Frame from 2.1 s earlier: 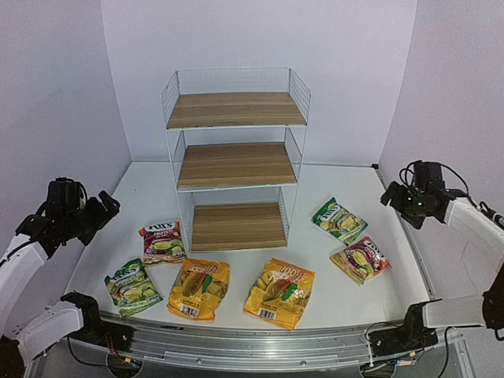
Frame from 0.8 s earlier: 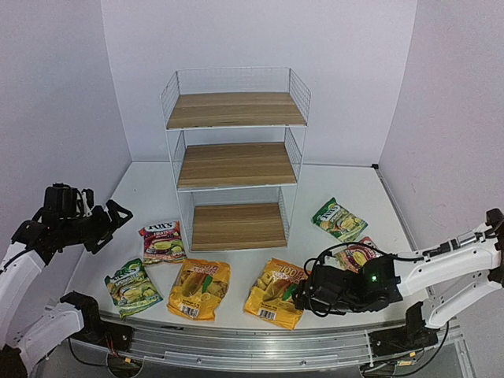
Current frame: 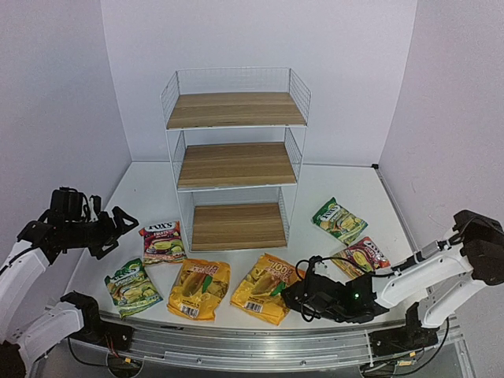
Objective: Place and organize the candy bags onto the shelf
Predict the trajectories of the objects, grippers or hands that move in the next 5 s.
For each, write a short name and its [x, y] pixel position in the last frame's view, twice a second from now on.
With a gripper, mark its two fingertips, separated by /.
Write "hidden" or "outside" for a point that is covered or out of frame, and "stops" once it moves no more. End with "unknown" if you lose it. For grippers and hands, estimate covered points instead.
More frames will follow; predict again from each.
yellow mango candy bag: [268, 288] [269, 272] [269, 255] [261, 236] [250, 229] [239, 221] [237, 224] [226, 224] [219, 221] [214, 221] [211, 222]
robot's right gripper: [283, 292]/[290, 295] [277, 282]/[277, 282] [272, 252]/[273, 252] [271, 227]/[271, 227] [256, 220]/[256, 220] [248, 210]/[248, 210] [253, 216]/[253, 216] [247, 217]/[248, 217] [235, 211]/[236, 211] [226, 212]/[230, 212] [227, 216]/[237, 215]

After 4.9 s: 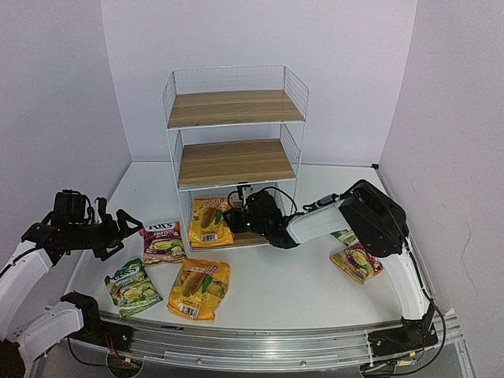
yellow mango candy bag: [199, 289] [199, 289] [199, 289] [199, 289] [199, 289] [199, 289] [199, 289] [199, 289] [202, 290] [211, 287] [249, 249]
robot's left gripper: [122, 244]/[141, 225] [125, 244]/[143, 225] [126, 243]/[144, 225] [126, 243]/[144, 225] [126, 244]/[144, 226] [130, 248]/[147, 231] [150, 276]/[166, 262] [165, 292]/[181, 283] [181, 298]/[189, 296] [200, 291]/[201, 290] [240, 255]/[241, 255]
robot's right gripper: [226, 215]/[235, 215] [226, 218]/[238, 218] [224, 213]/[238, 216] [220, 227]/[238, 230] [212, 222]/[231, 224] [220, 223]/[242, 226] [219, 252]/[245, 252] [240, 270]/[267, 270] [252, 266]/[279, 267] [274, 260]/[299, 261] [304, 249]/[327, 253]

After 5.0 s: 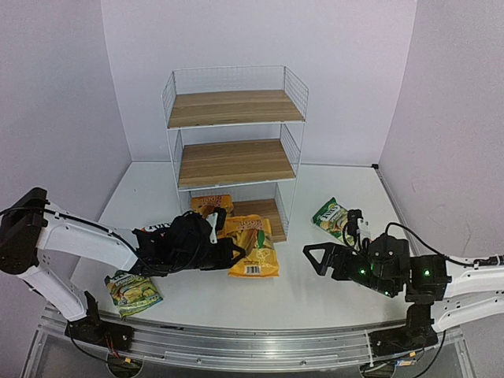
yellow mango candy bag: [252, 246] [261, 232] [259, 219] [259, 216] [261, 215] [261, 213] stops
robot's left gripper: [243, 252]/[243, 252] [254, 239]/[255, 239] [252, 227]/[253, 227] [252, 224]/[252, 224] [254, 219]/[255, 219] [250, 209]/[261, 208] [247, 214]/[263, 213] [247, 223]/[257, 221] [247, 224]/[248, 224] [237, 224]/[237, 224] [239, 226]/[239, 225]
robot's right gripper: [305, 249]/[328, 253] [312, 249]/[335, 252] [316, 248]/[341, 251] [318, 248]/[343, 251] [319, 248]/[345, 251] [322, 249]/[348, 252] [322, 249]/[349, 252] [322, 250]/[349, 253] [323, 248]/[350, 251] stops

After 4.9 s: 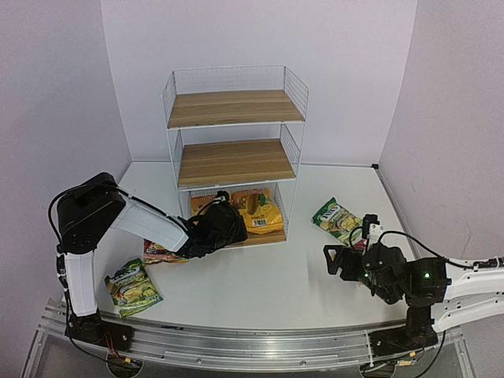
green Fox's candy bag: [339, 221] [339, 221] [339, 221] [339, 221] [339, 221] [339, 221] [340, 223] [341, 225] [320, 222] [260, 197] [216, 176]
robot's left gripper: [239, 225]/[240, 225] [235, 226]/[241, 224] [228, 227]/[255, 221] [228, 259]/[259, 259] [206, 283]/[233, 290] [203, 284]/[230, 292] [198, 282]/[225, 288] [177, 277]/[205, 274] [158, 272]/[188, 260] [150, 254]/[179, 240] [141, 246]/[169, 231]
robot's right gripper: [326, 248]/[353, 252] [326, 249]/[354, 253] [323, 249]/[354, 252] [321, 237]/[352, 240] [348, 198]/[368, 200] [349, 216]/[363, 216] [347, 225]/[354, 224] [349, 230]/[349, 230] [347, 231]/[348, 231] [278, 212]/[278, 212] [227, 174]/[227, 174]

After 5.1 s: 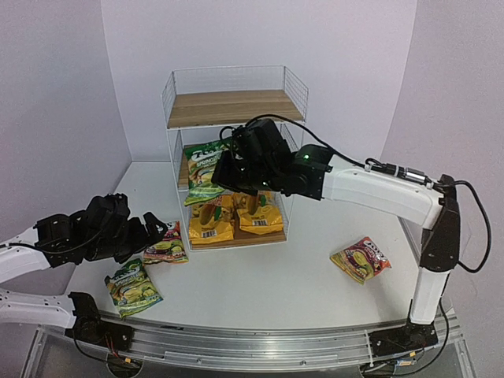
green Fox's candy bag: [207, 172] [206, 164] [202, 165] stops
robot's left gripper: [139, 244]/[166, 228] [137, 246]/[165, 231] [136, 249]/[163, 233] [139, 251]/[165, 236] [141, 251]/[167, 236] [143, 250]/[169, 236] [144, 250]/[170, 236] [143, 250]/[168, 235] [140, 252]/[165, 237] [138, 253]/[163, 238] [141, 253]/[167, 238]
robot's right gripper: [218, 173]/[218, 173] [212, 164]/[214, 165] [211, 160]/[214, 160] [210, 159]/[214, 161] [204, 161]/[227, 168] [207, 168]/[231, 175] [199, 176]/[217, 180] [189, 170]/[209, 173] [192, 166]/[211, 169] [193, 169]/[212, 172] [198, 168]/[227, 170]

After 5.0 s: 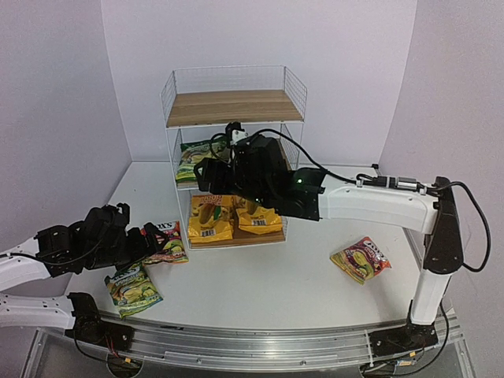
robot's left gripper: [141, 253]/[167, 238] [143, 252]/[168, 237] [143, 252]/[168, 237] [145, 253]/[171, 237] [147, 252]/[172, 237] [150, 251]/[175, 236] [151, 250]/[176, 235] [153, 250]/[178, 235] [153, 251]/[178, 236] [153, 251]/[177, 236] [144, 251]/[172, 237]
robot's right gripper: [198, 168]/[226, 170] [198, 166]/[226, 165] [196, 165]/[220, 165] [196, 172]/[219, 174] [200, 184]/[221, 187] [206, 196]/[227, 199] [193, 176]/[212, 184] [194, 176]/[210, 183] [204, 170]/[221, 175] [209, 170]/[227, 172] [263, 213]/[291, 219]

